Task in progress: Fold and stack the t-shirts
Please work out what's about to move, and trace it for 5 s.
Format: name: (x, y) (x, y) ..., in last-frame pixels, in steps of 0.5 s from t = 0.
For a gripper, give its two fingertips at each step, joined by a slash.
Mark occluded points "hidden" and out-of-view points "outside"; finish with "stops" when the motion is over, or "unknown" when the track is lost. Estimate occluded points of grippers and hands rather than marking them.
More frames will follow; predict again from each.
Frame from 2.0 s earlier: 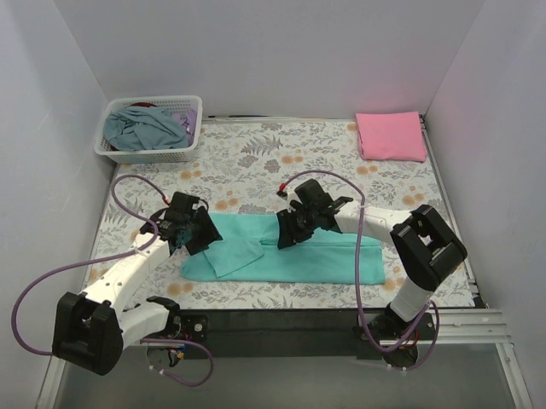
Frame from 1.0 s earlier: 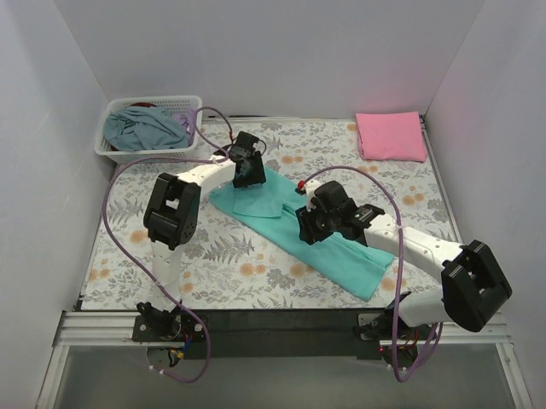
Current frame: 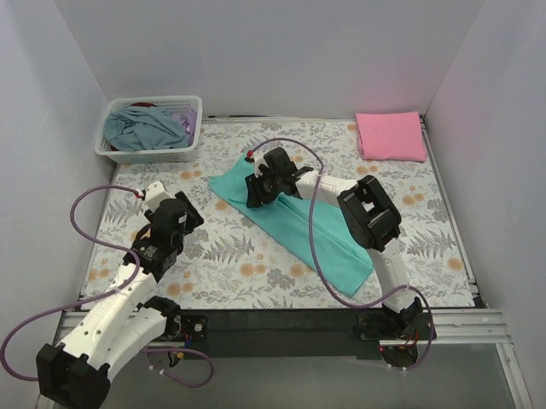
teal t-shirt: (295, 223) (305, 204) (306, 203) (304, 203) (291, 201) stops
robot's left gripper: (178, 219)/(195, 209) (183, 218)/(201, 210) (185, 214)/(202, 206) (186, 213)/(203, 206) (193, 218)/(213, 210) (226, 242)/(245, 234) (238, 267)/(257, 260) (242, 272)/(260, 266) (247, 275)/(263, 271) (255, 272)/(267, 269) (259, 277)/(267, 276)
robot's right gripper: (249, 205)/(255, 201) (271, 170)/(279, 168) (308, 240)/(312, 238) (297, 269)/(302, 267) (258, 258)/(264, 255) (327, 251)/(339, 250) (331, 259)/(342, 258) (332, 266)/(338, 265) (333, 268)/(333, 268) stops

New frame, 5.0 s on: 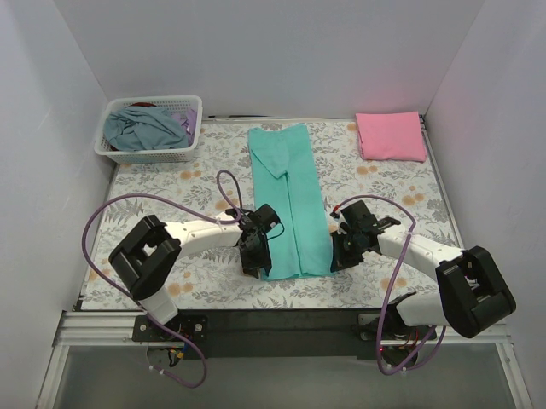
teal t-shirt: (291, 201) (288, 212) (284, 227) (282, 228) (280, 216) (279, 205) stops
robot's left gripper: (258, 277)/(267, 275) (261, 281)/(263, 280) (250, 320)/(252, 319) (252, 263)/(254, 262) (246, 226)/(248, 225) (243, 208)/(245, 207) (244, 205)/(245, 204) (234, 207)/(248, 203) (253, 235)/(258, 234) (250, 244)/(255, 243) (253, 236)/(257, 234)
robot's right gripper: (332, 270)/(332, 270) (329, 274)/(329, 274) (329, 311)/(329, 311) (315, 250)/(315, 250) (312, 217)/(312, 217) (313, 202)/(313, 202) (310, 203)/(310, 203) (310, 199)/(315, 198) (285, 222)/(287, 221) (282, 176)/(285, 175) (289, 224)/(292, 224)

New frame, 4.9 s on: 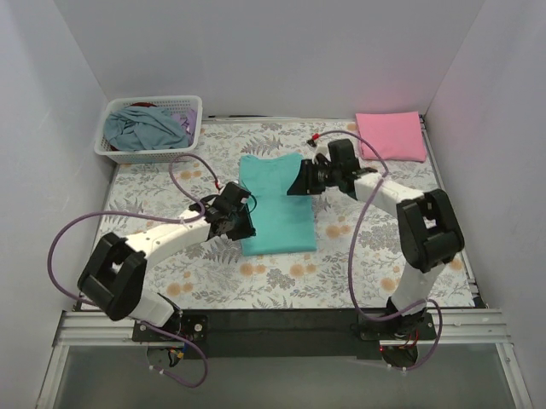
robot's left gripper: (250, 236)/(255, 234) (249, 250)/(251, 248) (243, 244)/(246, 241) (236, 240)/(239, 236) (235, 239)/(238, 235) (233, 241)/(238, 237) (231, 240)/(240, 233) (234, 234)/(254, 227) (233, 247)/(253, 242) stops
robot's right gripper: (287, 193)/(291, 192) (296, 246)/(299, 248) (299, 246)/(300, 250) (260, 231)/(262, 231) (258, 252)/(260, 253) (272, 245)/(274, 246) (281, 245)/(284, 246) (308, 234)/(319, 233) (309, 247)/(320, 244) (308, 249)/(316, 247) (309, 249)/(309, 249)

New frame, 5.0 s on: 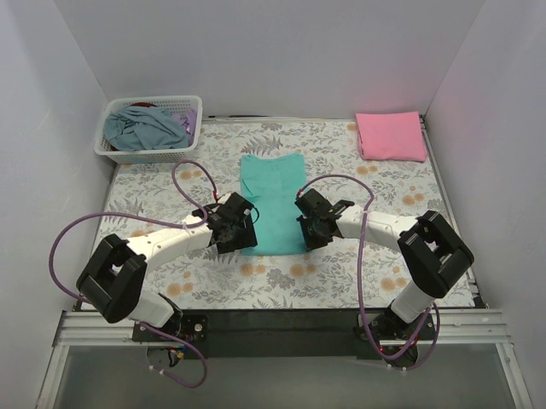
teal t-shirt: (276, 204) (276, 204) (276, 204) (276, 224) (268, 277) (265, 254) (261, 226) (262, 222) (271, 270) (269, 251) (269, 230)
robot's left gripper: (234, 250)/(253, 245) (238, 251)/(250, 248) (241, 253)/(251, 251) (246, 263)/(249, 263) (237, 328)/(239, 328) (239, 276)/(241, 275) (229, 232)/(231, 230) (232, 239)/(234, 238) (227, 307)/(228, 306) (233, 228)/(234, 227) (243, 211)/(244, 210)
robot's right gripper: (309, 249)/(309, 249) (309, 249)/(309, 249) (309, 249)/(309, 249) (306, 261)/(306, 261) (318, 319)/(318, 319) (304, 255)/(304, 255) (291, 218)/(291, 218) (304, 244)/(304, 244) (316, 317)/(316, 317) (301, 235)/(301, 235) (304, 217)/(304, 217)

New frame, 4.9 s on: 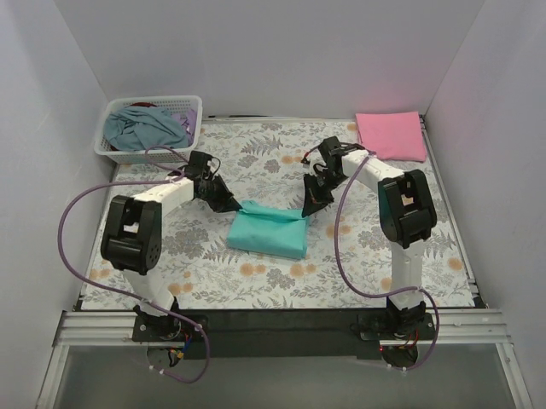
robot's left gripper: (240, 209)/(242, 208) (248, 205)/(249, 204) (251, 207)/(253, 206) (248, 193)/(259, 190) (263, 215)/(266, 214) (266, 204)/(269, 202) (268, 191)/(274, 188) (262, 196)/(266, 193) (258, 183)/(263, 179) (252, 232)/(255, 229) (241, 224)/(246, 219)
robot's right gripper: (302, 216)/(302, 216) (309, 221)/(309, 221) (314, 225)/(314, 225) (316, 204)/(321, 204) (296, 222)/(299, 222) (309, 211)/(312, 212) (303, 200)/(306, 201) (306, 211)/(309, 214) (288, 202)/(291, 203) (286, 241)/(289, 245) (280, 227)/(282, 228)

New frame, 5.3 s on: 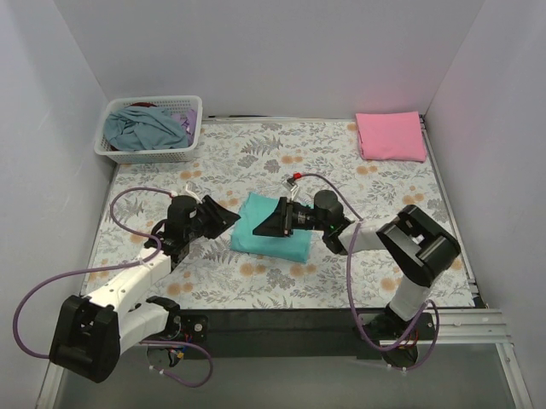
robot's left gripper: (233, 222)/(239, 216) (226, 226)/(233, 220) (228, 227)/(235, 221) (241, 213)/(247, 207) (255, 194)/(258, 191) (246, 196)/(249, 193) (245, 217)/(251, 212) (240, 249)/(242, 246) (264, 227)/(279, 224) (306, 245)/(319, 254) (303, 250)/(314, 261)
robot's right gripper: (253, 230)/(256, 231) (255, 247)/(259, 250) (283, 255)/(286, 258) (286, 225)/(288, 227) (296, 206)/(299, 210) (300, 203)/(303, 206) (305, 215)/(307, 217) (303, 232)/(305, 235) (328, 209)/(342, 210) (355, 223)/(382, 228) (351, 238)/(376, 242)

